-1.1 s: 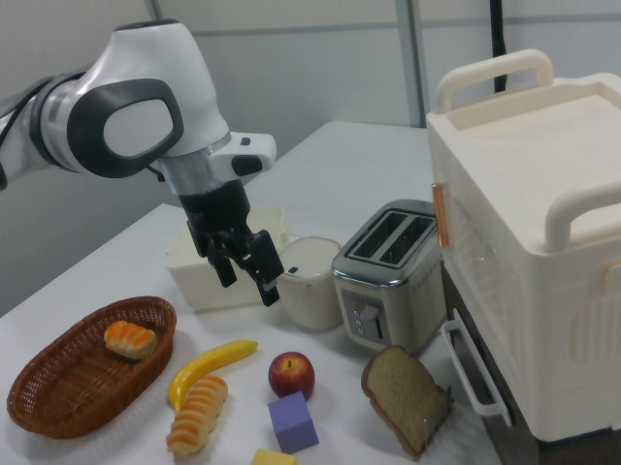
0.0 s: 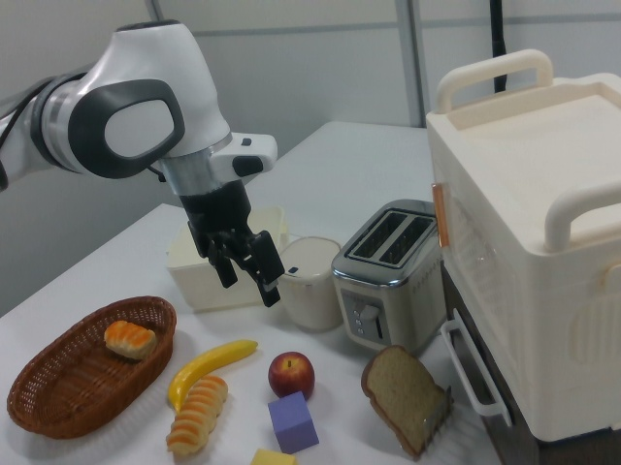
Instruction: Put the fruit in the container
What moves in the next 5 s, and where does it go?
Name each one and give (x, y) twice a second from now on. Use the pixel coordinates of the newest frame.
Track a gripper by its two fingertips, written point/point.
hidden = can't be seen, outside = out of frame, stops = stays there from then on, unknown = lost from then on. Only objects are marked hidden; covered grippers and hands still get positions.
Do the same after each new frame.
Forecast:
yellow banana: (206, 364) (206, 364) (206, 364) (206, 364) (206, 364) (208, 360) (211, 356) (212, 348) (211, 323) (210, 279) (209, 235)
long striped bread roll: (198, 416) (198, 416) (198, 416) (198, 416) (198, 416) (215, 417) (231, 418) (244, 419) stops
gripper: (272, 302)/(234, 285) (272, 302)/(234, 286) (228, 285)/(194, 269) (201, 292)/(182, 269) (224, 346)/(209, 322) (235, 366)/(221, 343) (227, 363)/(222, 354) (233, 348)/(227, 339) (233, 324)/(228, 314) (228, 265)/(222, 255) (233, 208)/(224, 198)

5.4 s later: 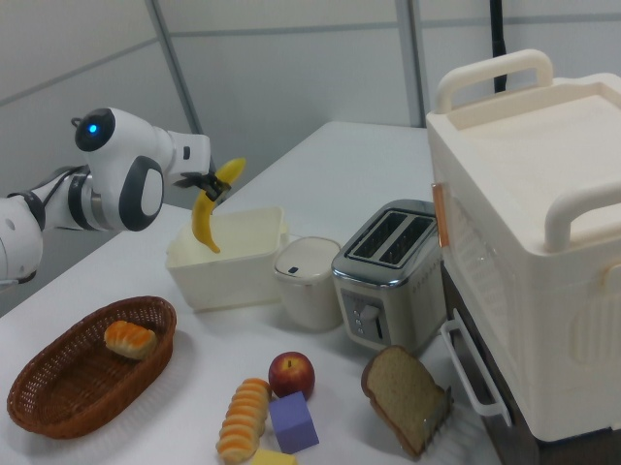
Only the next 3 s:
yellow banana: (209, 201) (216, 210) (225, 229) (234, 270) hidden hidden hidden
gripper: (227, 189)/(218, 178) (231, 184)/(222, 172) (237, 199)/(219, 175) (239, 212)/(218, 181) (233, 221)/(211, 196) (230, 237)/(195, 222) (246, 255)/(201, 243)

